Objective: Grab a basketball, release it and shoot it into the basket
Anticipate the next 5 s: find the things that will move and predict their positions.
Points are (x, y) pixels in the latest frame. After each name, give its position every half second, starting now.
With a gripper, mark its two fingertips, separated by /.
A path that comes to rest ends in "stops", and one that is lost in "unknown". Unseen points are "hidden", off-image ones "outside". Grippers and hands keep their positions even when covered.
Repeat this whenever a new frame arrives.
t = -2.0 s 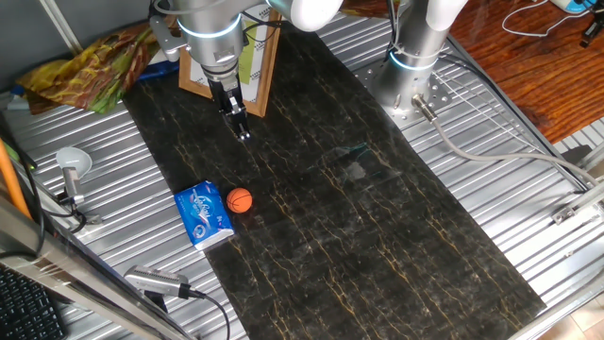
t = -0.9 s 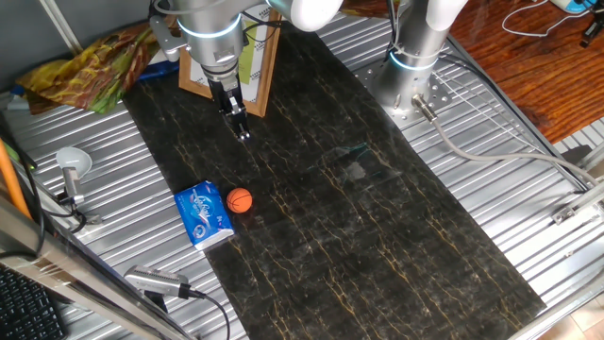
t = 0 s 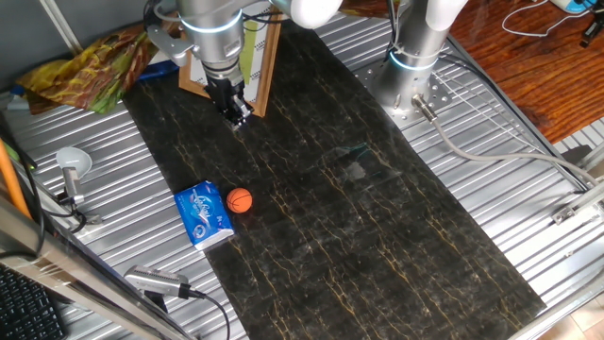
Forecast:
gripper: (235, 128)/(230, 124) (232, 126)/(232, 126) (232, 126)/(232, 126) (229, 143)/(229, 143) (223, 161)/(223, 161) (226, 169)/(220, 165) (226, 170)/(220, 166) (226, 170)/(220, 166) (227, 169)/(220, 166) (231, 175)/(223, 172) (235, 183)/(223, 177)

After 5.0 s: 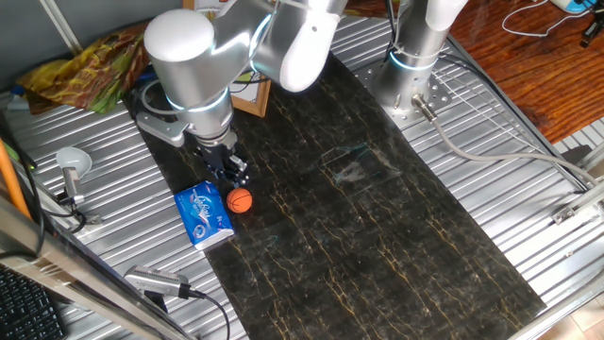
gripper: (235, 184)/(222, 178) (235, 183)/(222, 177) (235, 183)/(223, 177) (235, 183)/(223, 177) (237, 183)/(222, 176) (240, 184)/(218, 174) (240, 185)/(219, 176) (244, 196)/(223, 187) (249, 204)/(228, 195) stops

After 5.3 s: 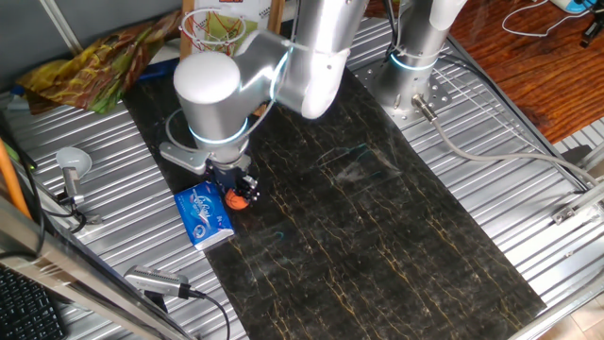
small orange basketball: (238, 197) (228, 181) (224, 165) (225, 149) (229, 133) (229, 133) (229, 134) (228, 134) (227, 134) (219, 125) (204, 100)
gripper: (245, 200)/(228, 192) (235, 183)/(218, 177) (229, 167)/(211, 162) (233, 144)/(214, 140) (237, 133)/(217, 129) (236, 134)/(217, 130) (235, 134)/(216, 131) (236, 133)/(217, 130) (236, 134)/(216, 130) (228, 128)/(209, 125) (208, 98)/(188, 96)

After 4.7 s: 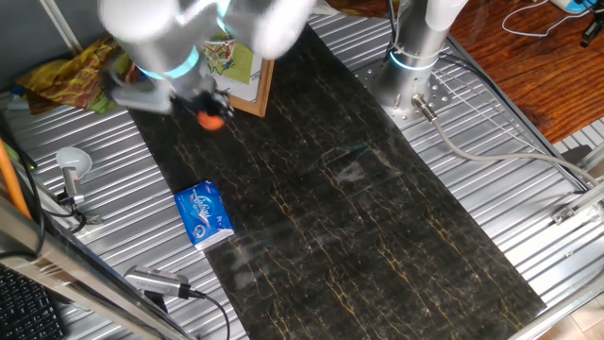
small orange basketball: (211, 117) (199, 89) (205, 42) (203, 24) (205, 22) (207, 27) (207, 29) (208, 29) (205, 45) (181, 121) (158, 198)
gripper: (220, 118)/(200, 115) (209, 82)/(188, 79) (212, 43)/(191, 42) (211, 18)/(190, 18) (213, 20)/(192, 19) (213, 27)/(193, 27) (217, 29)/(197, 29) (216, 29)/(196, 30) (215, 30)/(196, 30) (220, 27)/(193, 27) (228, 26)/(207, 23)

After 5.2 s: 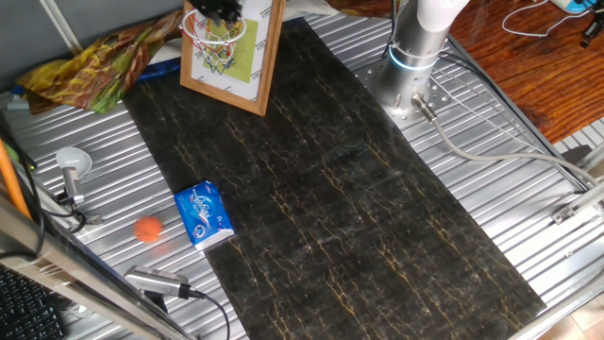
small orange basketball: (148, 229) (129, 239) (110, 250) (98, 257) hidden hidden hidden hidden hidden hidden hidden
gripper: (233, 28)/(219, 24) (247, 27)/(247, 27) (254, 45)/(254, 45) (248, 78)/(248, 78) (237, 102)/(237, 102) (236, 117)/(236, 117) (238, 121)/(238, 121) (238, 125)/(238, 125) stops

